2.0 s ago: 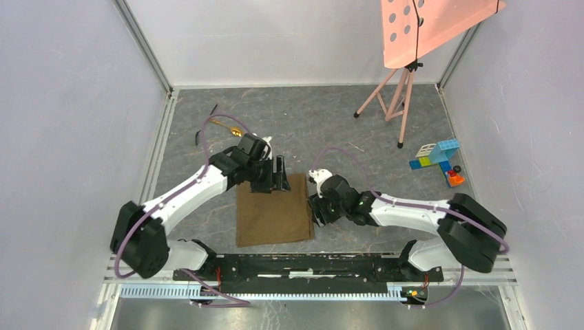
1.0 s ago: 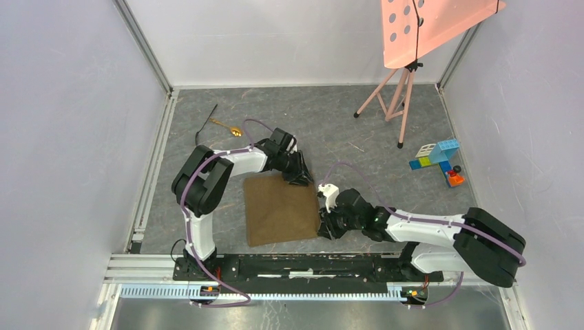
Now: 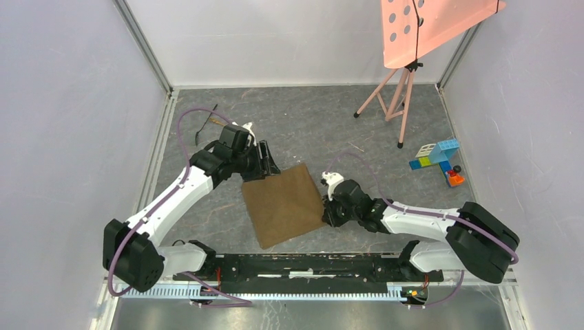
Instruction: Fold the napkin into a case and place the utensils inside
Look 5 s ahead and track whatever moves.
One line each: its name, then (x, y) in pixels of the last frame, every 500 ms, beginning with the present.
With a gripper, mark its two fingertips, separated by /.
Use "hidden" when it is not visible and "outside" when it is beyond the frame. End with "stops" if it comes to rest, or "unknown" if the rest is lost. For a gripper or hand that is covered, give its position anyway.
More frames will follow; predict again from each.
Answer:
brown cloth napkin: (285, 205) (296, 205) (298, 204) (304, 199) (305, 198) (305, 198) (305, 198) (305, 198) (305, 196) (306, 194) (309, 193)
robot's left gripper: (266, 176)/(280, 172) (264, 192)/(278, 188) (253, 198)/(267, 194) (255, 189)/(271, 185) (229, 166)/(250, 160) (219, 168)/(242, 163) (216, 168)/(239, 162) (220, 173)/(243, 166) (251, 216)/(267, 202) (273, 210)/(279, 201) (279, 196)/(279, 196)
robot's right gripper: (324, 218)/(325, 218) (333, 204)/(338, 201) (337, 201)/(339, 200) (346, 194)/(353, 191) (302, 225)/(315, 210) (289, 238)/(299, 225) (296, 240)/(303, 230) (299, 232)/(299, 232) stops

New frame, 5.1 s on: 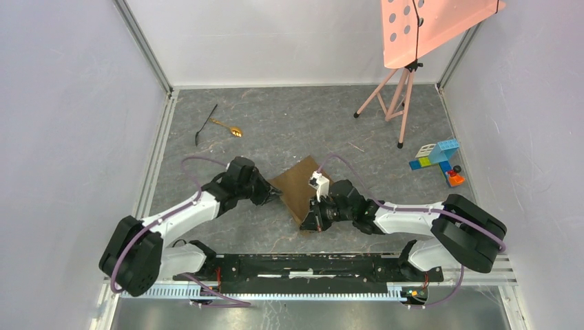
robot's left gripper: (281, 193)/(281, 193) (293, 189)/(293, 189) (295, 189)/(295, 189) (295, 188)/(295, 188) (294, 188)/(294, 188) (295, 186)/(296, 185) (278, 179)/(294, 171) (273, 184)/(273, 184) (283, 173)/(283, 173) (286, 175)/(286, 175) (288, 177)/(288, 177)
robot's right gripper: (300, 227)/(300, 227) (309, 223)/(309, 223) (311, 218)/(322, 209) (301, 215)/(315, 200) (306, 215)/(319, 201) (317, 205)/(317, 205) (323, 206)/(323, 206) (322, 205)/(322, 205) (323, 204)/(323, 204) (323, 208)/(323, 208) (324, 209)/(324, 209)

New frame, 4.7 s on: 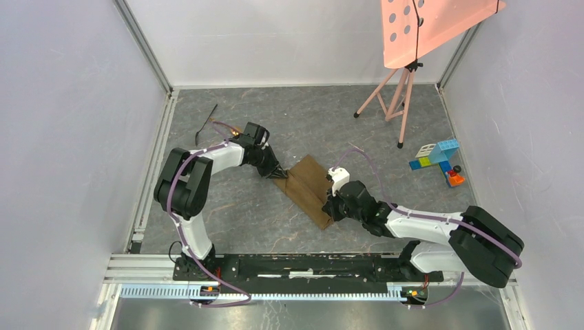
brown cloth napkin: (314, 191) (315, 191) (315, 192) (316, 192) (316, 192) (316, 192) (317, 193) (318, 193) (320, 200) stops
robot's left gripper: (287, 176)/(287, 176) (288, 178)/(288, 178) (289, 178)/(289, 178) (288, 179)/(288, 179) (288, 179)/(288, 179) (289, 179)/(289, 179) (289, 172)/(292, 171) (279, 198)/(283, 196) (293, 173)/(298, 171) (279, 199)/(290, 196) (287, 225)/(296, 224)
robot's right gripper: (323, 207)/(323, 207) (325, 209)/(325, 209) (323, 209)/(333, 204) (279, 199)/(287, 190) (295, 215)/(301, 206) (317, 236)/(322, 226) (316, 195)/(319, 193) (326, 211)/(328, 210) (306, 224)/(310, 221) (324, 203)/(334, 198) (313, 223)/(321, 219)

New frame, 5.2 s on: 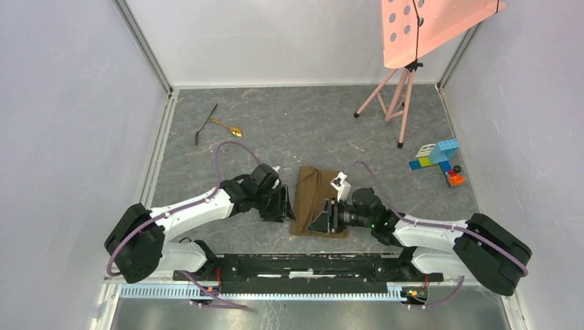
brown cloth napkin: (320, 202) (320, 202) (320, 202) (320, 202) (320, 202) (322, 202) (325, 200) (326, 199) (327, 198) stops
robot's left gripper: (284, 220)/(294, 219) (280, 223)/(291, 222) (281, 224)/(291, 222) (284, 224)/(293, 223) (284, 227)/(292, 226) (293, 226)/(301, 224) (301, 222)/(306, 220) (317, 206)/(320, 205) (317, 184)/(317, 184) (316, 179)/(316, 179) (315, 179)/(315, 179)
robot's right gripper: (308, 228)/(313, 226) (304, 230)/(307, 230) (300, 223)/(305, 223) (299, 227)/(304, 227) (300, 228)/(300, 228) (309, 226)/(309, 226) (316, 227)/(316, 227) (319, 224)/(319, 224) (323, 224)/(323, 224) (327, 222)/(327, 222) (319, 211)/(327, 207)

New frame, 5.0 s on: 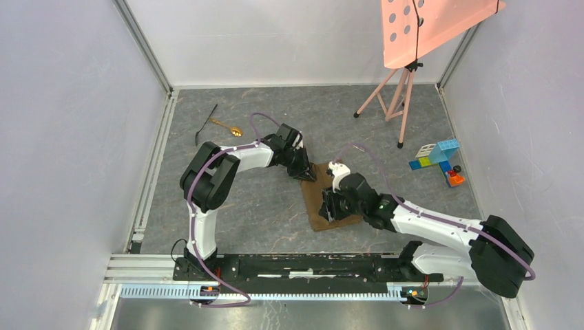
brown cloth napkin: (329, 195) (329, 195) (329, 195) (327, 196) (311, 204) (312, 204) (312, 204) (313, 201) stops
robot's left gripper: (315, 179)/(315, 179) (314, 177)/(314, 177) (313, 177)/(313, 177) (312, 168)/(320, 165) (290, 187)/(301, 185) (308, 231)/(324, 237) (317, 235)/(329, 243) (316, 232)/(316, 232) (316, 224)/(316, 224) stops
robot's right gripper: (319, 212)/(327, 208) (307, 218)/(309, 217) (316, 237)/(318, 235) (335, 200)/(338, 199) (311, 221)/(313, 220) (357, 183)/(376, 183) (355, 197)/(372, 196) (349, 203)/(365, 203) (330, 203)/(341, 209) (326, 199)/(335, 207) (333, 194)/(338, 199)

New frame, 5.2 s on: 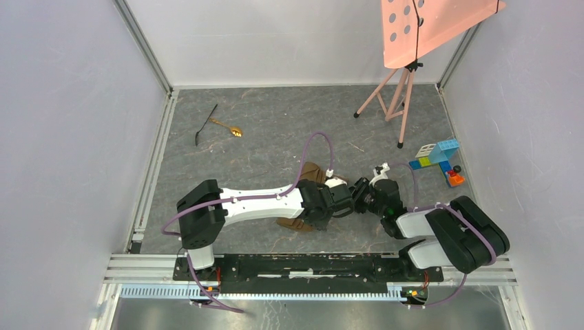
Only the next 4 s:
brown cloth napkin: (312, 198) (312, 201) (313, 197) (312, 194) (305, 194) (302, 194) (302, 191) stops
robot's left gripper: (317, 225)/(317, 225) (312, 211)/(324, 214) (311, 188)/(311, 188) (312, 189)/(312, 189) (300, 194)/(307, 192) (284, 195)/(290, 193) (289, 197)/(289, 197) (291, 197)/(291, 197) (279, 201)/(289, 199)
robot's right gripper: (335, 194)/(338, 197) (335, 188)/(335, 188) (332, 183)/(332, 183) (312, 181)/(312, 181) (307, 179)/(307, 179) (306, 179)/(306, 179) (298, 179)/(298, 179) (288, 178)/(288, 178) (290, 181)/(290, 181)

